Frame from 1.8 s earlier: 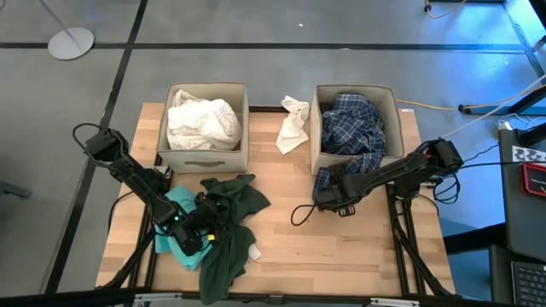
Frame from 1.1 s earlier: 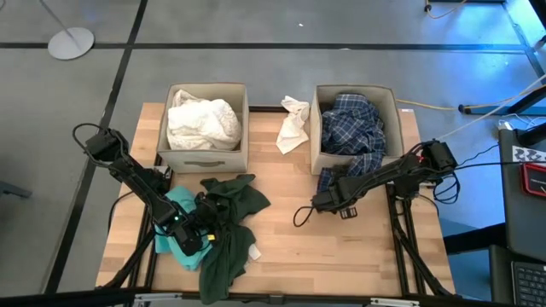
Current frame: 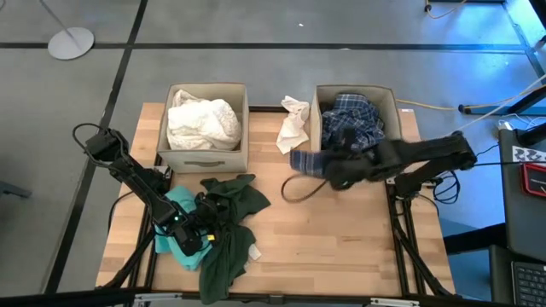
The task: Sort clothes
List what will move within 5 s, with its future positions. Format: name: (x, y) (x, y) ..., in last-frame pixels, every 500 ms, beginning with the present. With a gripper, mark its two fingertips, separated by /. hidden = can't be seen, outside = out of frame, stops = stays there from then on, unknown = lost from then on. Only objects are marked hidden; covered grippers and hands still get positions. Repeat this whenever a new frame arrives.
blue plaid garment: (346, 131) (352, 121) stops
robot's left gripper: (228, 209)/(233, 219) (228, 209)/(233, 219) (228, 209)/(233, 219) (229, 208)/(233, 219) (230, 209)/(234, 219) (256, 189)/(260, 202) (292, 146)/(298, 158) (294, 123)/(300, 132) (296, 121)/(302, 130) (293, 116)/(300, 123) (298, 119)/(300, 122)
robot's right gripper: (326, 152)/(326, 152) (360, 96)/(360, 96) (359, 99)/(359, 99) (349, 110)/(352, 106) (357, 109)/(369, 100) (341, 120)/(351, 108) (329, 139)/(337, 126) (329, 153)/(335, 140) stops

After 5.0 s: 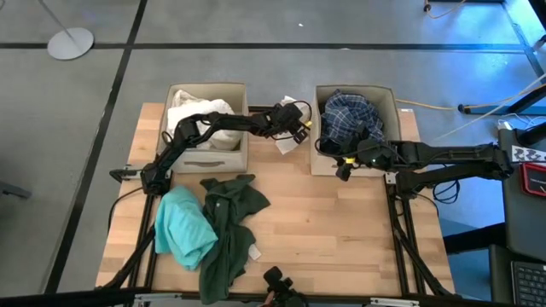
white garment: (293, 125) (293, 125) (293, 125) (295, 125) (293, 122) (247, 100) (219, 103) (209, 117) (209, 121) stops
robot's left gripper: (298, 119)/(300, 122) (300, 117)/(301, 119) (302, 113)/(304, 115) (305, 109)/(305, 109) (302, 94)/(302, 94) (248, 56)/(248, 56) (194, 56)/(194, 56) (200, 95)/(201, 95) (215, 122)/(215, 122) (220, 132)/(220, 132) (216, 108)/(222, 112)

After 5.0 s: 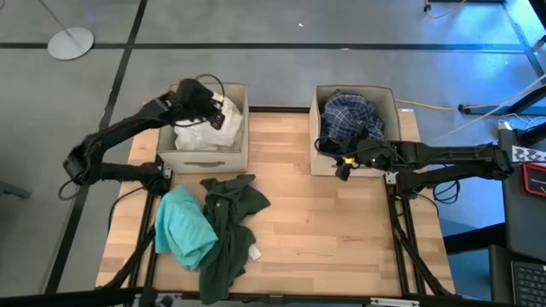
dark green shirt: (229, 234) (229, 234) (229, 234) (229, 234) (229, 234) (230, 234) (238, 236) (245, 238) (247, 239) (247, 240) (261, 228)
turquoise garment: (183, 228) (183, 228) (183, 228) (183, 228) (183, 228) (185, 229) (193, 232) (200, 234) stops
robot's left gripper: (216, 108)/(222, 112) (228, 121)/(231, 128) (235, 169)/(237, 178) (219, 200)/(220, 209) (203, 214)/(205, 223) (203, 204)/(207, 211) (227, 212)/(230, 219) (243, 214)/(244, 222) (244, 212)/(245, 220) (243, 212)/(245, 220) (239, 213)/(241, 220)
robot's right gripper: (326, 154)/(333, 141) (326, 154)/(332, 141) (326, 154)/(332, 141) (325, 148)/(330, 134) (286, 202)/(286, 185) (264, 221)/(264, 206) (257, 225)/(258, 211) (252, 225)/(253, 211) (242, 217)/(246, 205) (244, 211)/(244, 210) (255, 199)/(255, 198)

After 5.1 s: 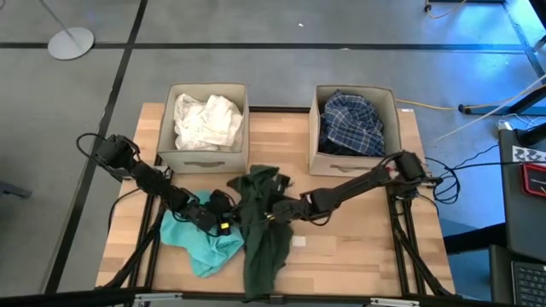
dark green shirt: (264, 225) (276, 184) (305, 112) (328, 108) (350, 105) (372, 101) (355, 115) (349, 125) stops
robot's left gripper: (238, 213)/(241, 220) (238, 209)/(240, 216) (240, 200)/(243, 207) (241, 191)/(244, 199) stops
robot's right gripper: (257, 196)/(258, 195) (274, 161)/(274, 160) (310, 98)/(311, 97) (374, 38)/(375, 36) (385, 56)/(386, 55) (395, 64)/(396, 63) (359, 112)/(360, 112) (344, 140)/(345, 140) (343, 143)/(345, 142) (347, 129)/(351, 125) (355, 108)/(363, 101)

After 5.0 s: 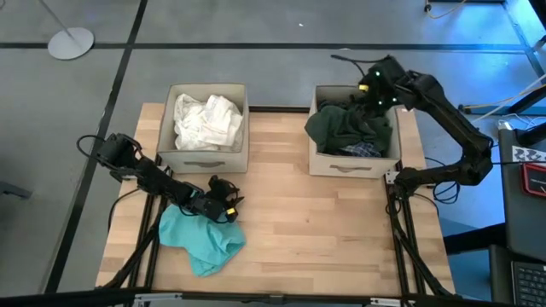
robot's left gripper: (241, 191)/(244, 198) (240, 191)/(244, 197) (240, 190)/(244, 197) (240, 192)/(244, 198) (240, 192)/(244, 198) (240, 192)/(244, 199) (237, 198)/(239, 205) (219, 213)/(218, 221) (208, 220)/(208, 228) stops
robot's right gripper: (355, 108)/(363, 101) (329, 126)/(334, 120) (330, 140)/(336, 135) (333, 123)/(340, 118) (329, 108)/(335, 101) (297, 162)/(298, 150) (270, 214)/(268, 202) (245, 244)/(243, 232) (232, 248)/(232, 237) (232, 238)/(232, 237) (245, 233)/(245, 233)

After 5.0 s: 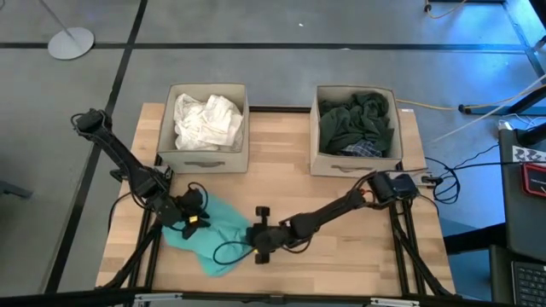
turquoise garment: (209, 232) (237, 220) (256, 213) (258, 213) (259, 213) (259, 213) (259, 214) (259, 215) (257, 214) (261, 201) (266, 186)
robot's left gripper: (209, 219)/(210, 226) (214, 209)/(216, 216) (231, 208)/(232, 216) (241, 202)/(244, 209) (241, 203)/(244, 210) (242, 203)/(244, 211) (242, 203)/(244, 211) (242, 203)/(244, 211) (242, 203)/(244, 211) (241, 207)/(243, 215) (239, 205)/(241, 214)
robot's right gripper: (245, 233)/(245, 233) (271, 215)/(271, 214) (291, 210)/(291, 209) (290, 208)/(290, 205) (285, 201)/(290, 186) (264, 204)/(271, 181) (260, 211)/(266, 191) (259, 219)/(265, 201) (265, 215)/(270, 203) (268, 211)/(268, 209) (280, 197)/(281, 195)

